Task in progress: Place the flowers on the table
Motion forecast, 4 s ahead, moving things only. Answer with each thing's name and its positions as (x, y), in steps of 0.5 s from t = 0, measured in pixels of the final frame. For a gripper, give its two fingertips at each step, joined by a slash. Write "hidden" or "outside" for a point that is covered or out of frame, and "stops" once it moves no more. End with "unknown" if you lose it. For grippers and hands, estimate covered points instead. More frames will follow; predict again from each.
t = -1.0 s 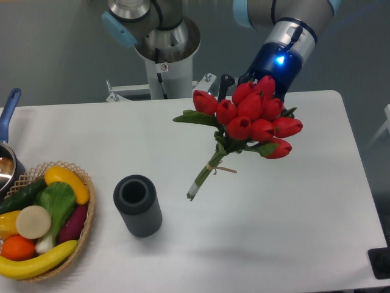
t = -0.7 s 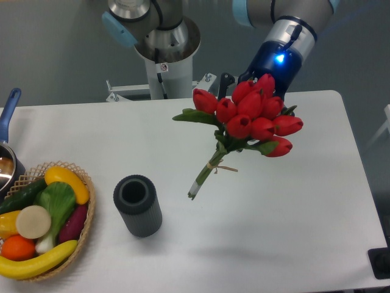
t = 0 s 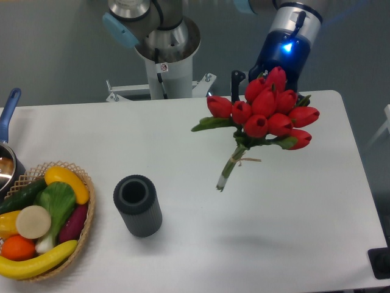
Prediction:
red tulip bouquet: (261, 119) (264, 131) (245, 154) (237, 172) (236, 184) (234, 197) stops
gripper: (260, 143)/(237, 134) (270, 147)/(249, 143) (258, 161)/(240, 157) (257, 164)/(242, 159) (252, 173)/(240, 167) (247, 181)/(233, 172) (248, 189)/(221, 173) (266, 168)/(229, 157) (296, 124)/(265, 106)

